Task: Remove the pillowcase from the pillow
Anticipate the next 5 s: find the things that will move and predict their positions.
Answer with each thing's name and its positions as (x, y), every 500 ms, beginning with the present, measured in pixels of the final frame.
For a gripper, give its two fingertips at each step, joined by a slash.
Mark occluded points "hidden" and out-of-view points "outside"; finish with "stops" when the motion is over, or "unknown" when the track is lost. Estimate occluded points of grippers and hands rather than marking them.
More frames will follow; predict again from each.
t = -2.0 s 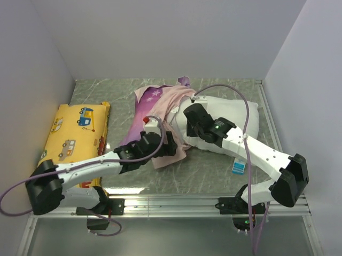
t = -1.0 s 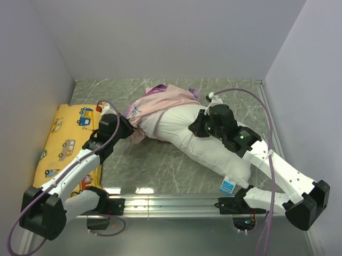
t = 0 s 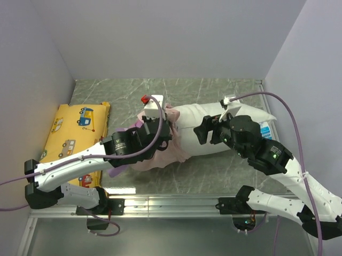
white pillow: (206, 131) (200, 120) (200, 116) (204, 128) (204, 127) (205, 128) (209, 132) (207, 135) (206, 133) stops
pink and purple pillowcase: (152, 143) (152, 130) (151, 127) (154, 133) (154, 130) (156, 127) (159, 124) (156, 133) (157, 132) (156, 127) (157, 122)
robot's left gripper: (168, 121)/(168, 121) (159, 106)/(159, 106) (151, 98)/(151, 98) (150, 97)/(158, 96) (148, 112)/(162, 112) (161, 127)/(161, 127) (125, 120)/(125, 120) (126, 129)/(126, 129) (130, 126)/(130, 126) (142, 118)/(158, 115) (166, 138)/(181, 138)
robot's right gripper: (194, 128)/(210, 123) (183, 137)/(201, 132) (190, 121)/(190, 121) (196, 130)/(196, 130) (191, 117)/(191, 117) (194, 117)/(194, 117) (212, 115)/(212, 115) (198, 120)/(213, 121) (193, 138)/(208, 139) (194, 135)/(194, 135) (193, 136)/(193, 136)

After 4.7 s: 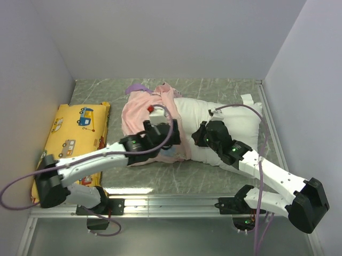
white pillow: (205, 132) (208, 130) (208, 130) (207, 130) (209, 131) (215, 128) (220, 126) (211, 131) (212, 130) (203, 132) (200, 131)
pink and purple pillowcase: (156, 124) (158, 121) (156, 120) (155, 121) (155, 121) (154, 124) (150, 132) (146, 135) (150, 135) stops
robot's left gripper: (160, 132)/(178, 132) (165, 134)/(165, 134) (132, 129)/(132, 129) (140, 136)/(140, 136) (139, 136)/(139, 136) (131, 121)/(131, 121) (113, 122)/(113, 122) (114, 124)/(114, 124) (124, 126)/(124, 126) (125, 129)/(128, 127) (118, 126)/(127, 123)
robot's right gripper: (193, 135)/(193, 135) (199, 132)/(199, 132) (211, 126)/(211, 126) (190, 134)/(205, 132) (171, 139)/(183, 135) (197, 126)/(197, 126) (218, 126)/(218, 126) (219, 120)/(219, 120) (215, 109)/(215, 109) (180, 128)/(180, 128) (184, 124)/(197, 125)

